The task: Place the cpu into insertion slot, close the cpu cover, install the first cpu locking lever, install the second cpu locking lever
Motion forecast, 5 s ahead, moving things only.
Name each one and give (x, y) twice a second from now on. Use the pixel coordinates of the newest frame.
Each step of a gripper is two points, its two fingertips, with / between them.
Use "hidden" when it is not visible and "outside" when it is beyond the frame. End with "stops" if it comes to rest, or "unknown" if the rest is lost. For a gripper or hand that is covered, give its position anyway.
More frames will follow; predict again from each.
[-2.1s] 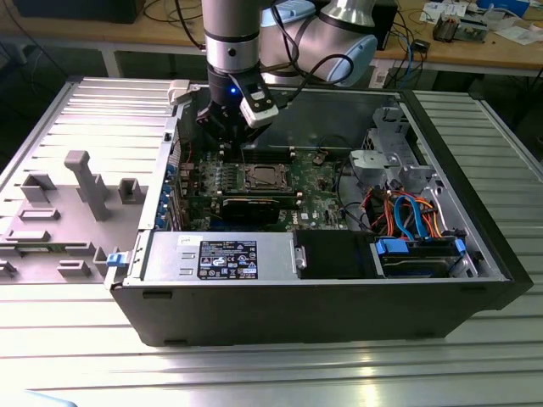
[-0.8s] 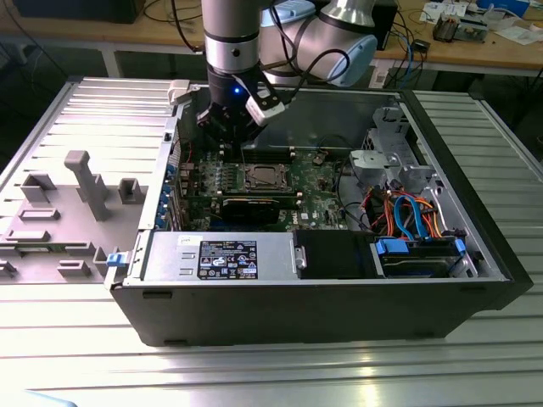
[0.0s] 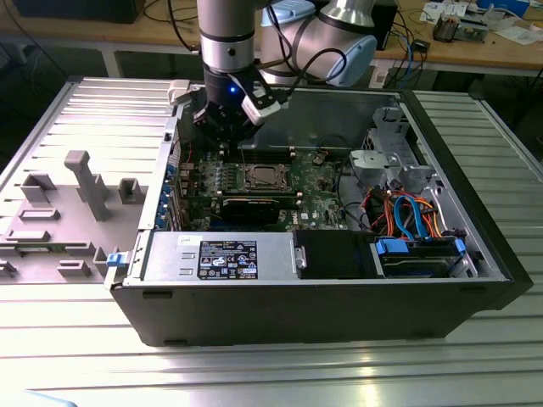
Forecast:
gripper: (233, 156)/(233, 156) (234, 154)/(233, 155) (234, 151)/(234, 151) (234, 149)/(234, 149) (234, 148)/(234, 148) (235, 146)/(235, 146) (236, 145)/(236, 145) stops

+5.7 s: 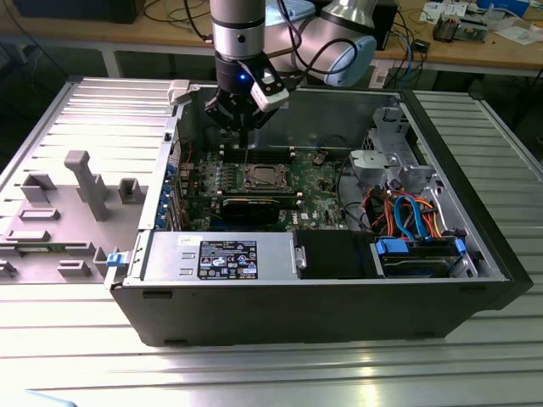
metal cpu locking lever: (247, 153) (251, 154) (255, 155) (260, 156) stops
gripper: (244, 146)/(244, 146) (244, 146)/(244, 146) (244, 146)/(244, 146) (244, 146)/(244, 146) (245, 147)/(244, 147) (246, 149)/(245, 149) (246, 150)/(246, 150) (249, 150)/(248, 151) (251, 151)/(251, 151) (254, 153)/(253, 153) (256, 154)/(255, 154)

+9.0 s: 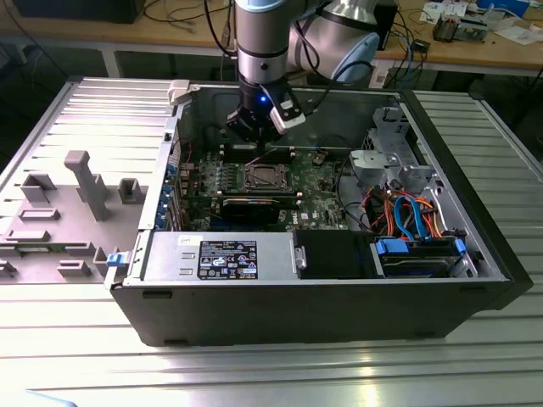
gripper: (261, 154)/(261, 154) (263, 155)/(263, 155) (266, 156)/(266, 156) (270, 158)/(269, 158) (272, 160)/(272, 160) stops

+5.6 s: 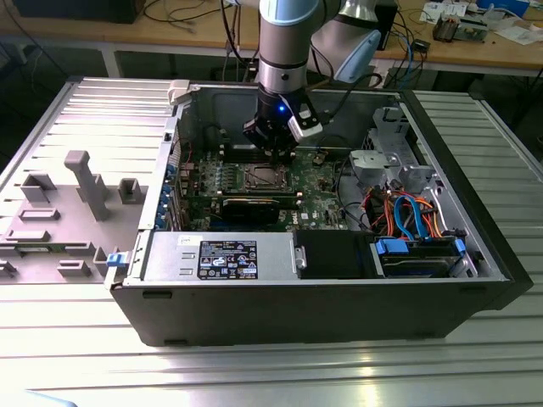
gripper: (274, 163)/(274, 163) (274, 164)/(274, 164) (274, 165)/(274, 165) (274, 167)/(274, 167) (274, 167)/(274, 167) (274, 166)/(274, 166) (274, 168)/(274, 168) (269, 168)/(268, 168) (264, 162)/(263, 162) stops

